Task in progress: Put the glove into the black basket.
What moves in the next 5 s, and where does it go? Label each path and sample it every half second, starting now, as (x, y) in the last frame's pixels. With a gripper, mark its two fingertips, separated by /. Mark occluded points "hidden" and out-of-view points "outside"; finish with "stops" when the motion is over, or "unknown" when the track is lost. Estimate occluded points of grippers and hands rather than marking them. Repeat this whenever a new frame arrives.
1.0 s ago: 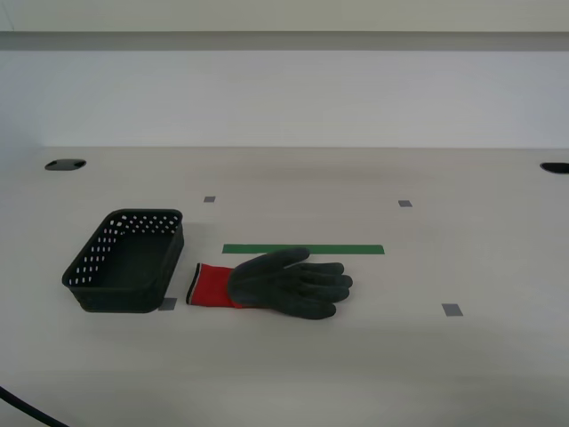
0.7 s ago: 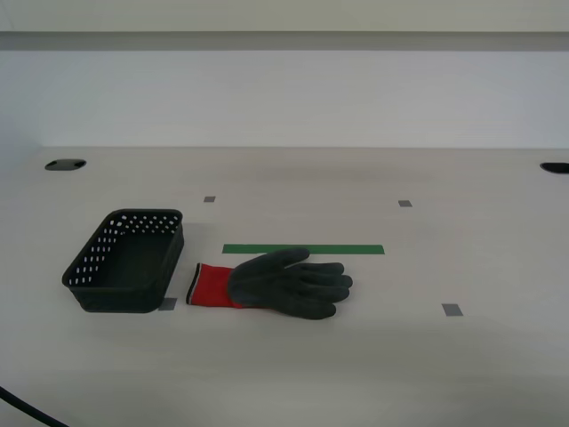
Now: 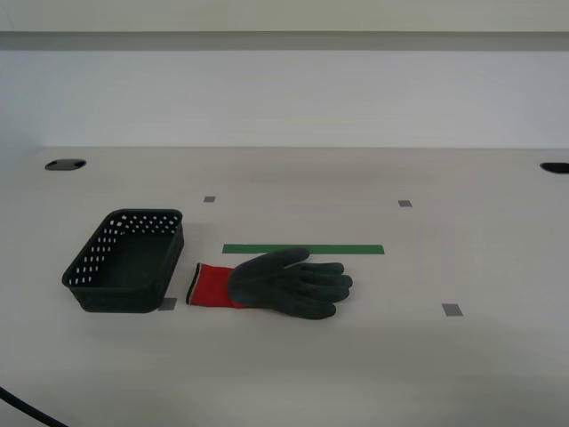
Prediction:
dark work glove with red cuff: (273, 284) (273, 284) (273, 284) (273, 284) (273, 284) (273, 284) (273, 284) (277, 280) (291, 261) (293, 187) (192, 73)
robot's left gripper: outside (123, 1)/(123, 1) (174, 92)/(174, 92) (259, 180)/(259, 180) (304, 231)/(304, 231) (326, 273)/(326, 273) (337, 258)/(346, 279) (322, 282)/(330, 304) (323, 288)/(323, 288) (358, 163)/(358, 163) (230, 33)/(231, 33)

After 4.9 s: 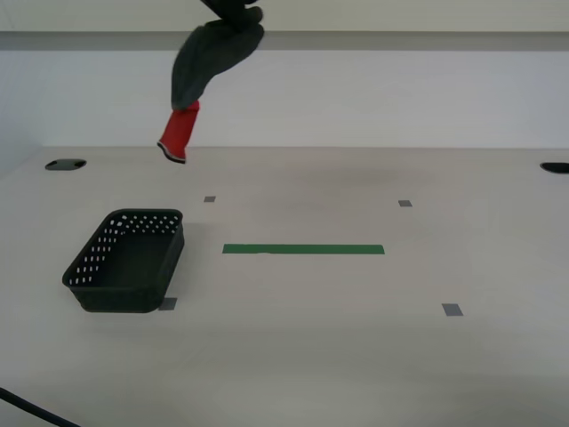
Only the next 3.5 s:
dark work glove with red cuff: (204, 70) (119, 99) (114, 173) (109, 247) (108, 255) stops
robot's left gripper: (241, 37)/(242, 37) (151, 81)/(151, 81) (138, 182)/(139, 182) (142, 230)/(143, 230) (122, 233)/(150, 237) (141, 212)/(142, 212) stops

